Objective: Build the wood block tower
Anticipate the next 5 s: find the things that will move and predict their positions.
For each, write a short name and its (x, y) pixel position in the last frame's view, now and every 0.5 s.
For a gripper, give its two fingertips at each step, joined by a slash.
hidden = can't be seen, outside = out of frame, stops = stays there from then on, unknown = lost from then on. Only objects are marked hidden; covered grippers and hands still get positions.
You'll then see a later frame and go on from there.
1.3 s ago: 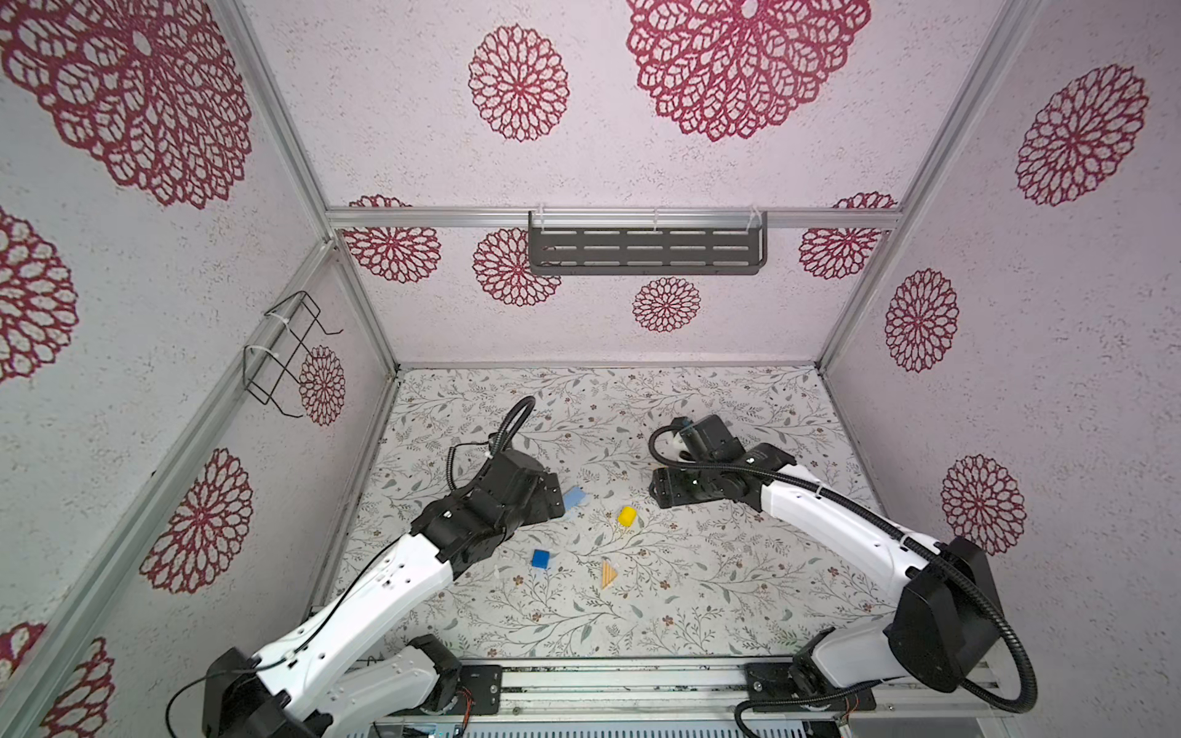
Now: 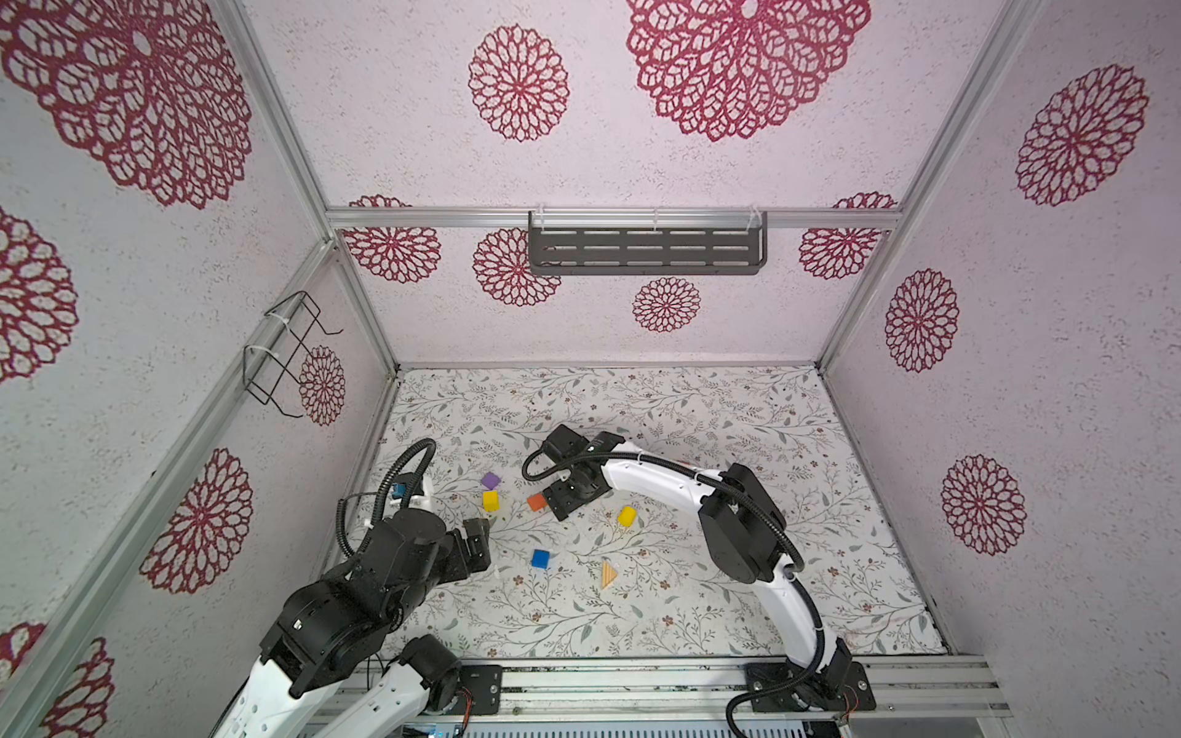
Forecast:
robot's left gripper: (433, 536)/(489, 524) (435, 535)/(490, 524) (436, 535)/(492, 523) (445, 531)/(500, 521) (487, 505)/(539, 498) (494, 519)/(543, 510) (499, 528)/(546, 519) stops
robot's right gripper: (554, 506)/(585, 487) (557, 504)/(583, 487) (561, 503)/(583, 489) (584, 479)/(608, 471) (653, 451)/(680, 453) (664, 450)/(690, 458) stops

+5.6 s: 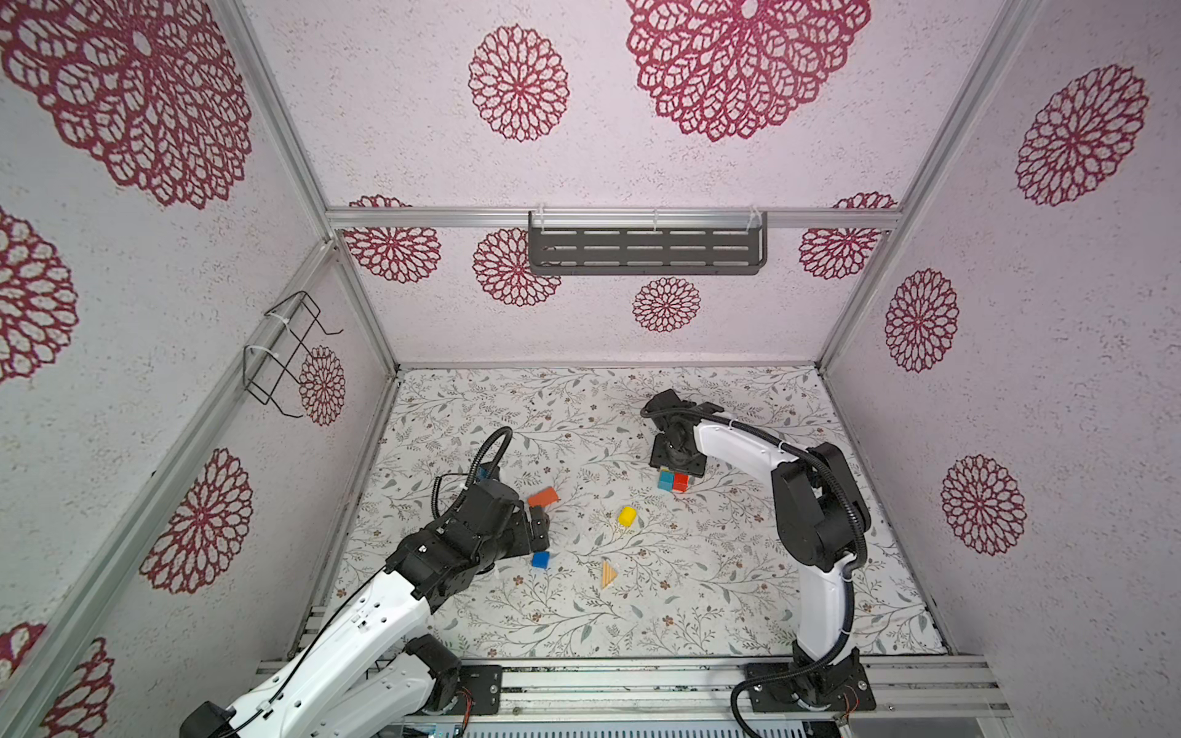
robot's left gripper: (501, 530)/(548, 521) (494, 523)/(544, 513) (496, 519)/(540, 507) (510, 507)/(554, 493) (524, 503)/(566, 488) (525, 506)/(563, 491) (531, 504)/(557, 495) (536, 492)/(563, 485) (595, 459)/(624, 459) (642, 468)/(671, 472) (659, 470)/(688, 473)
robot's right gripper: (661, 456)/(688, 463) (661, 454)/(696, 460) (677, 454)/(717, 459) (685, 465)/(728, 467) (688, 470)/(730, 470) (687, 471)/(728, 470) (686, 472)/(726, 471) (684, 473)/(725, 472) (727, 462)/(764, 476) (744, 464)/(774, 486) (744, 465)/(774, 487)

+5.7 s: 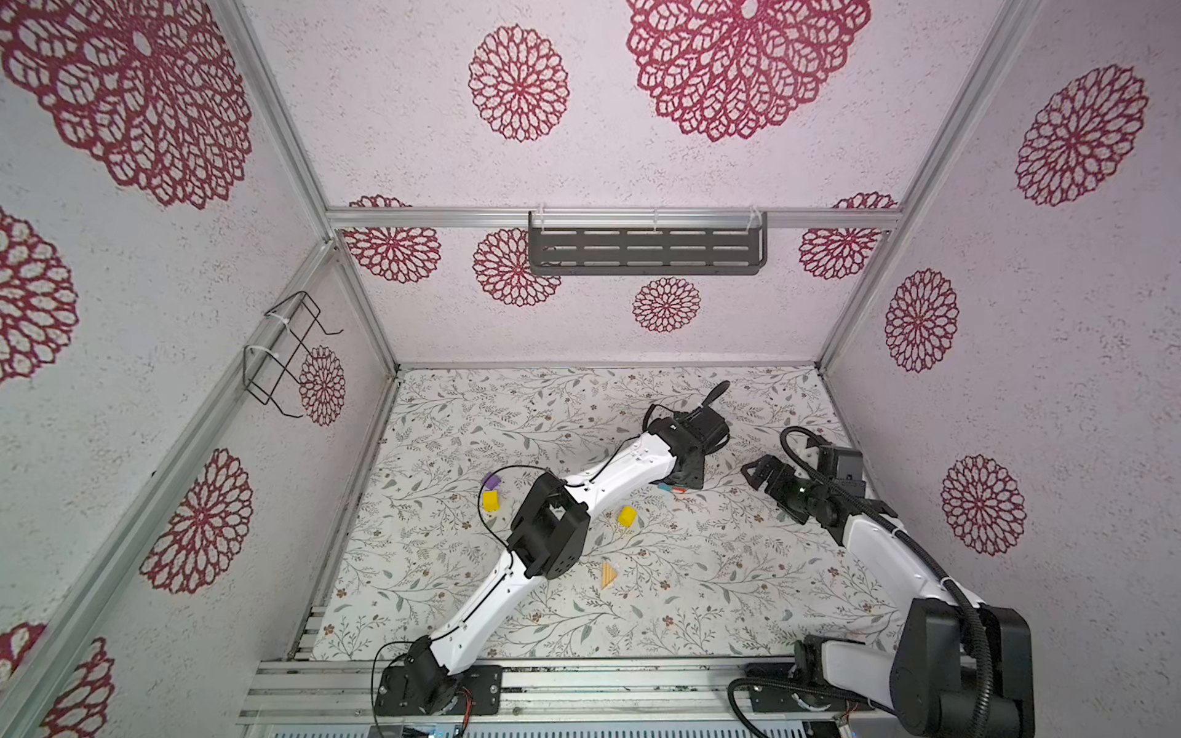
robot's left gripper: (661, 474)/(689, 477) (660, 476)/(689, 479) (654, 474)/(693, 478) (638, 472)/(683, 477) (576, 469)/(626, 470) (489, 488)/(541, 475) (423, 512)/(478, 490) (404, 528)/(462, 507) stops
robot's right gripper: (744, 465)/(774, 487) (744, 465)/(774, 486) (744, 465)/(773, 486) (737, 472)/(766, 492) (705, 476)/(740, 483) (629, 482)/(667, 476) (525, 479)/(563, 465) (475, 502)/(510, 488) (475, 503)/(506, 494) (477, 502)/(499, 496) (483, 499)/(496, 495)

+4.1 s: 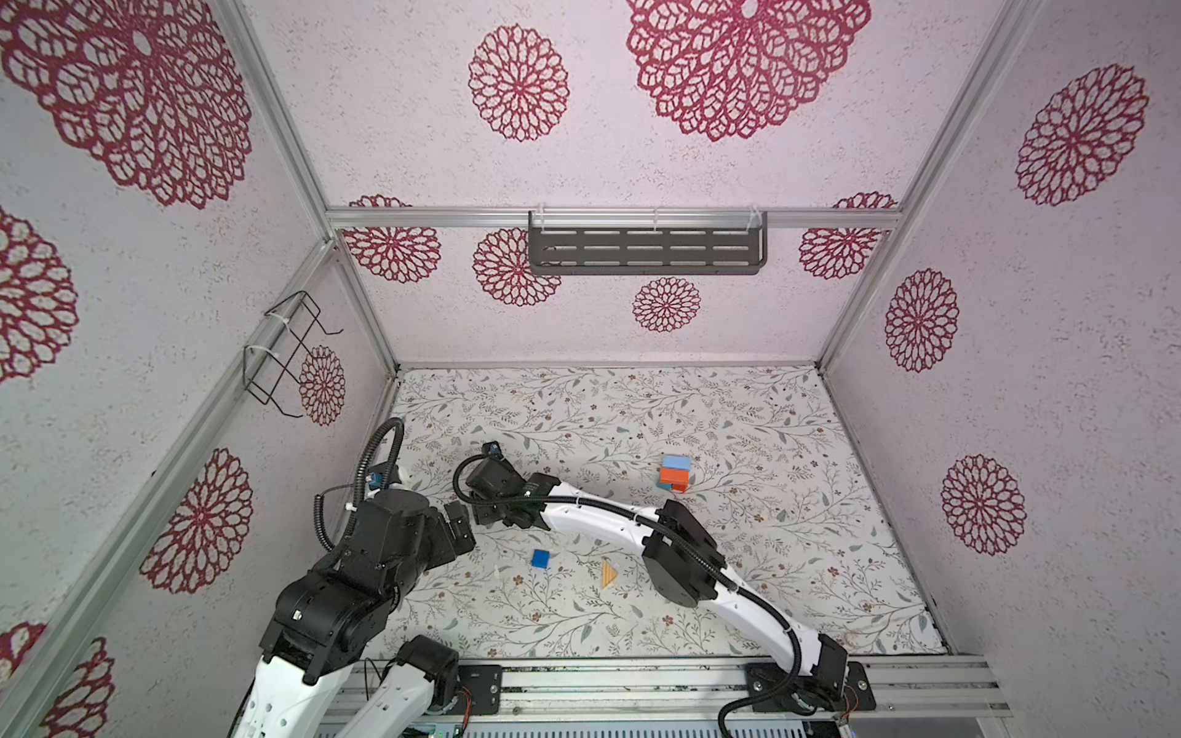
robot's left gripper: (411, 531)/(467, 511) (411, 532)/(467, 512) (410, 535)/(466, 514) (410, 528)/(467, 508) (456, 502)/(509, 486) (526, 480)/(576, 474) (535, 489)/(584, 485) (531, 500)/(579, 496) (522, 506)/(570, 501) stops
robot's right gripper: (474, 501)/(502, 493) (479, 501)/(498, 496) (483, 498)/(496, 495) (499, 500)/(512, 495) (576, 464)/(589, 461) (664, 470)/(678, 470) (685, 470)/(698, 472) (674, 460)/(687, 461) (667, 457)/(679, 459) stops

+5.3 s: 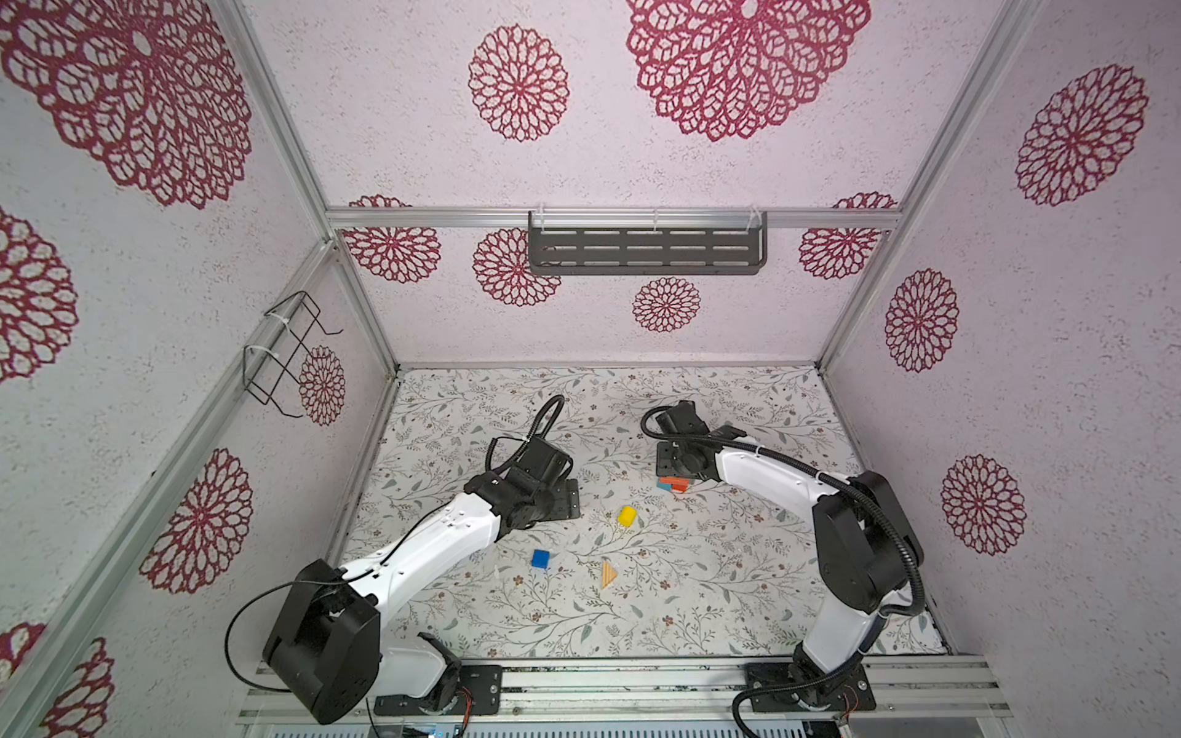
yellow cylinder block: (627, 517) (627, 517) hidden hidden hidden hidden (646, 507) (645, 497) stops
robot's left gripper: (534, 503)/(575, 499) (585, 504)/(613, 506) (614, 514)/(640, 518) (619, 517)/(638, 520) (617, 519)/(631, 523) (628, 498)/(642, 504) (636, 506)/(649, 515) (638, 497)/(650, 507) stops
robot's right gripper: (662, 457)/(688, 459) (706, 459)/(732, 465) (720, 476)/(746, 483) (720, 478)/(746, 485) (717, 476)/(742, 483) (690, 473)/(709, 476) (659, 470)/(676, 472) (649, 483)/(662, 484) (645, 487)/(657, 488) stops

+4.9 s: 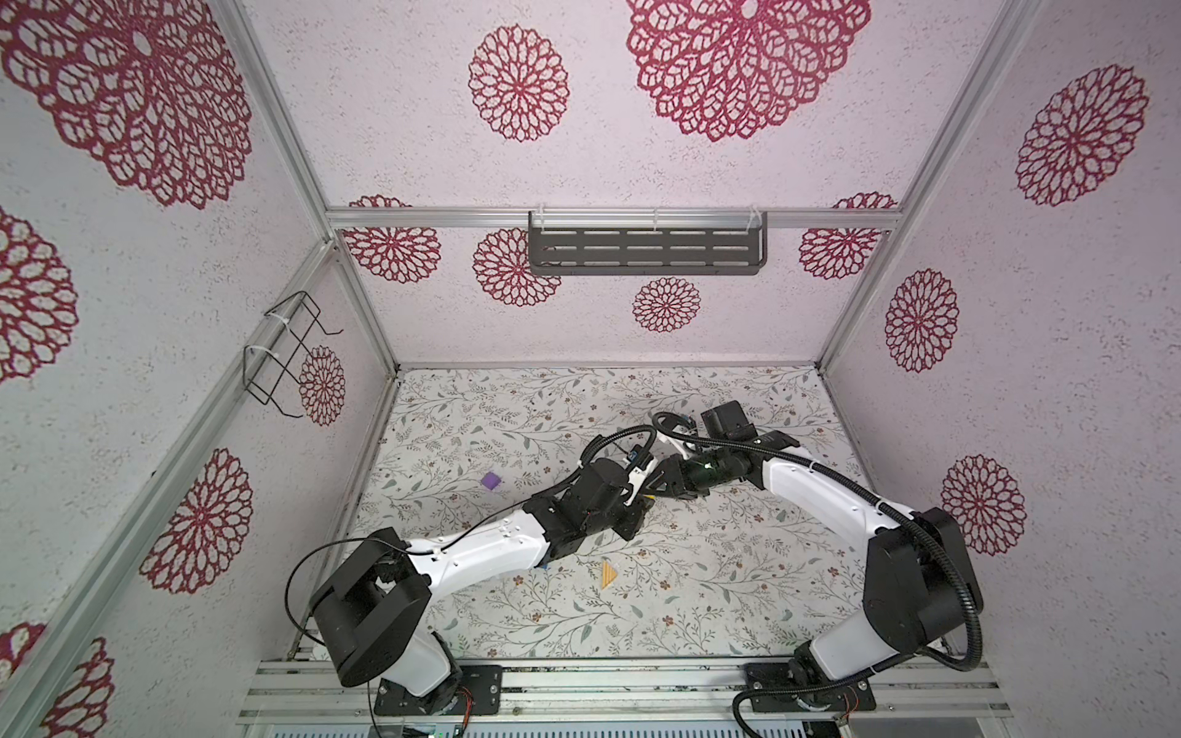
robot's left gripper: (640, 493)/(652, 503) (631, 479)/(663, 503) (577, 469)/(624, 484) (522, 496)/(572, 496) (510, 511)/(559, 508) (507, 515)/(555, 511) (507, 515)/(555, 511) (507, 513)/(555, 509) (505, 512)/(554, 507) (508, 513)/(556, 510) (520, 520)/(555, 517)
robot's right gripper: (641, 489)/(648, 490) (644, 485)/(651, 485) (667, 458)/(677, 458) (677, 451)/(689, 450) (672, 448)/(684, 447) (669, 452)/(681, 451) (669, 448)/(681, 447) (668, 448)/(680, 446) (668, 450)/(680, 449) (664, 451)/(684, 449) (669, 449)/(693, 447)

